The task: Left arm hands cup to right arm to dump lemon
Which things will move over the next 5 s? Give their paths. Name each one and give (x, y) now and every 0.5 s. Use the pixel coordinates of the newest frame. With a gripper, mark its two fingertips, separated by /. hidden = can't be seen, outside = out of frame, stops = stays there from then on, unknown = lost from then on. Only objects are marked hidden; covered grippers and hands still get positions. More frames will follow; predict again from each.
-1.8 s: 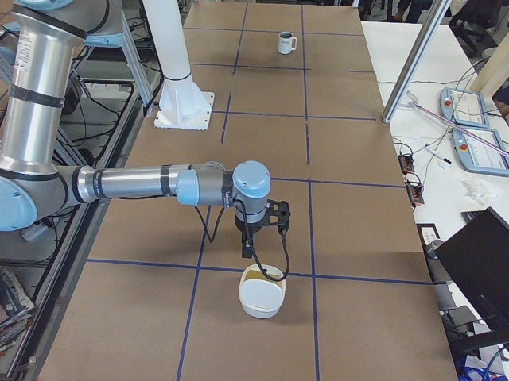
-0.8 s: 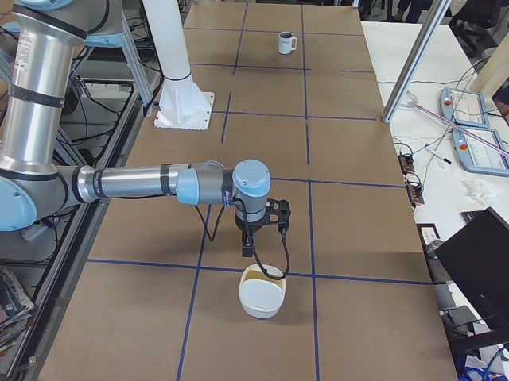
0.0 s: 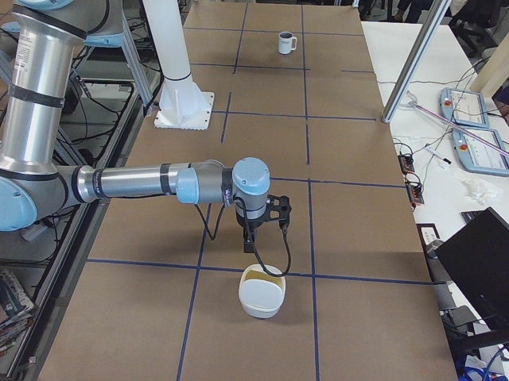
white mug: (286, 43) (286, 43) (286, 43) (286, 43) (286, 43) (286, 43) (288, 44) (298, 50) (308, 55) (311, 63) (314, 70)
robot's left gripper: outside outside (283, 2)/(283, 8) (282, 18)/(283, 25) (283, 28)/(284, 35) (283, 33)/(284, 39) (286, 37)/(286, 37) (299, 37)/(299, 37) (303, 50)/(303, 50) (305, 63)/(305, 63) (311, 67)/(311, 67)
robot's right gripper: (252, 220)/(252, 247) (254, 219)/(255, 246) (254, 218)/(255, 245) (253, 217)/(254, 243) (252, 216)/(254, 241) (253, 215)/(255, 240) (257, 209)/(261, 234) (269, 177)/(276, 199) (282, 141)/(291, 160) (289, 111)/(300, 127) (279, 90)/(289, 104)

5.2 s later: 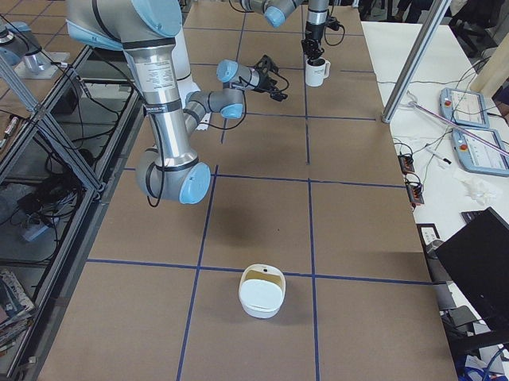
white mug: (316, 73) (308, 76) (302, 77) (296, 78) (290, 79) (286, 80) (283, 81) (282, 82) (280, 100) (276, 126) (268, 175)
robot's left gripper: (309, 66)/(310, 67) (301, 69)/(301, 70) (291, 74)/(291, 75) (285, 74)/(286, 75) (282, 73)/(283, 73) (278, 74)/(279, 74) (276, 74)/(277, 75) (275, 73)/(277, 75) (275, 54)/(285, 61) (278, 51)/(288, 58) (279, 53)/(289, 60)
robot's right gripper: (277, 85)/(286, 97) (279, 80)/(286, 92) (281, 79)/(288, 90) (282, 80)/(289, 91) (281, 80)/(288, 92) (279, 80)/(285, 91) (279, 82)/(285, 93) (279, 84)/(284, 94) (278, 93)/(283, 102) (274, 127)/(279, 141) (264, 175)/(268, 195)

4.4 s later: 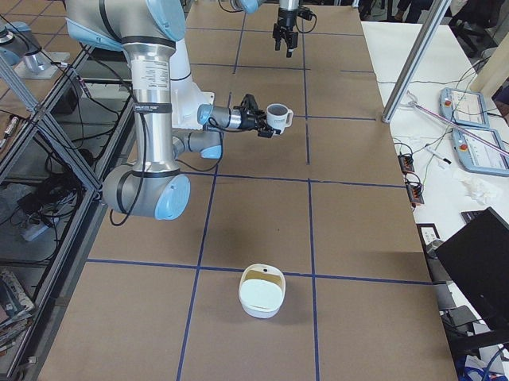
white mug: (278, 118) (270, 167) (262, 215) (263, 241) (272, 246) (276, 251) (273, 254) (270, 255) (266, 256) (285, 226) (303, 196)
robot's right gripper: (275, 121)/(281, 133) (266, 165)/(271, 184) (258, 210)/(260, 235) (269, 229)/(267, 251) (279, 230)/(273, 245) (282, 237)/(275, 242) (277, 250)/(271, 244) (270, 254)/(264, 244) (275, 248)/(268, 239) (296, 224)/(288, 226) (314, 186)/(305, 201)

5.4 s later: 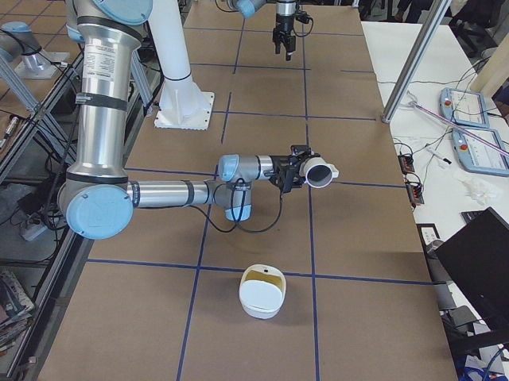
white mug: (317, 172) (307, 146) (297, 120) (288, 94) (286, 89) (285, 85) (284, 82) (283, 79) (282, 73) (282, 59) (281, 44)
robot's left gripper: (278, 54)/(288, 60) (279, 54)/(289, 60) (282, 56)/(292, 62) (281, 63)/(291, 71) (278, 68)/(287, 76) (278, 72)/(284, 78) (280, 75)/(282, 76) (279, 70)/(279, 71) (281, 58)/(281, 59) (276, 45)/(276, 46) (279, 33)/(279, 34)
robot's right gripper: (319, 157)/(314, 177) (308, 131)/(309, 149) (290, 107)/(293, 121) (285, 93)/(288, 103) (284, 89)/(287, 99) (284, 87)/(287, 97) (284, 86)/(286, 96) (275, 98)/(279, 108) (273, 102)/(277, 112) (287, 98)/(293, 109) (302, 126)/(309, 138)

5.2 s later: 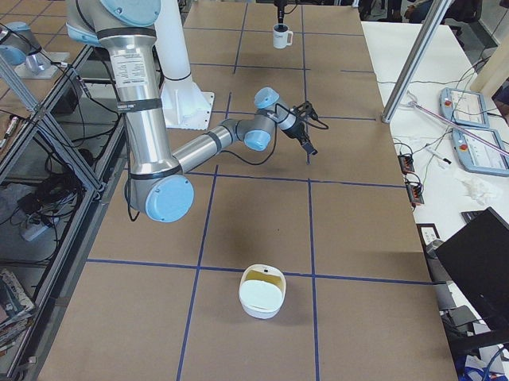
robot's left gripper: (281, 28)/(281, 28) (279, 29)/(279, 29) (277, 29)/(277, 30) (278, 31)/(278, 32) (280, 31)/(281, 34) (286, 15)/(286, 22) (286, 0)/(285, 7) outside outside stops
robot's right gripper: (308, 139)/(315, 153) (303, 160)/(308, 178) (298, 167)/(303, 187) (298, 167)/(302, 187) (298, 167)/(302, 187) (301, 174)/(305, 196) (281, 211)/(282, 237) (253, 233)/(249, 260) stops

